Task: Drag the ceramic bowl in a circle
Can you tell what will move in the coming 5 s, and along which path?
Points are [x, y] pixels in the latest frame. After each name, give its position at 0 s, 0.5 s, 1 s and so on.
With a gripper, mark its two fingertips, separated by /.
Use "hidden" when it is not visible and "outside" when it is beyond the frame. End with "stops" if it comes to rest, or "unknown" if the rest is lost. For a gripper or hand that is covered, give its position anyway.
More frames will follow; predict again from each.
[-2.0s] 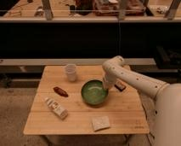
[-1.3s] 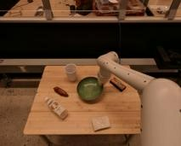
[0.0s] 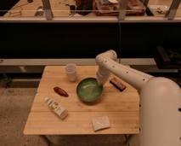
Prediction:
green ceramic bowl: [90, 90] [83, 95] [86, 98] [99, 102] [104, 90] [99, 84] [86, 87] [86, 93] [96, 97] [109, 95] [115, 88]
robot's right gripper: [101, 84]/[100, 84] [95, 87]/[94, 87] [97, 90]/[96, 90] [110, 93]/[109, 93] [117, 85]/[116, 85] [112, 78]/[111, 78] [97, 81]/[96, 81] [93, 87]/[92, 87] [105, 91]/[104, 92] [122, 89]/[121, 89] [128, 83]/[127, 83]

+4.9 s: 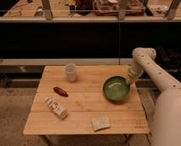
green ceramic bowl: [116, 89] [110, 86] [94, 88] [82, 95] [81, 101] [92, 100] [108, 96] [109, 95] [107, 95] [105, 95] [102, 95]
robot's right gripper: [129, 84]/[128, 84] [121, 81]/[120, 82] [105, 81]/[104, 82] [91, 87]/[90, 88] [90, 92]/[89, 93] [105, 94]/[104, 94] [122, 91]/[121, 91] [126, 87]/[125, 87] [114, 84]/[113, 84] [103, 85]/[102, 85] [105, 93]/[104, 93]

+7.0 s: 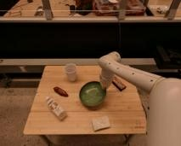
green ceramic bowl: [92, 94] [88, 88] [95, 91] [96, 92] [96, 92] [95, 92] [95, 92] [94, 92] [94, 92] [93, 92] [98, 89]
folded white napkin: [101, 123] [101, 123] [101, 123] [100, 124] [100, 124] [99, 125] [99, 125] [99, 126] stops
robot's right gripper: [105, 87]/[104, 88] [100, 83]/[99, 83] [108, 86]/[107, 86] [111, 82]/[110, 82] [125, 86]/[124, 86] [129, 99]/[128, 99] [112, 100]/[111, 100] [100, 91]/[99, 92] [101, 83]/[100, 83] [105, 86]/[104, 86] [110, 87]/[109, 87]

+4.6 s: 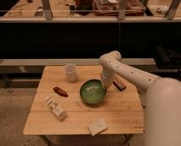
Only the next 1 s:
green ceramic bowl: [93, 92] [100, 88] [115, 84]
robot's right gripper: [106, 88]/[105, 88] [114, 85]/[112, 85] [129, 83]/[128, 83]

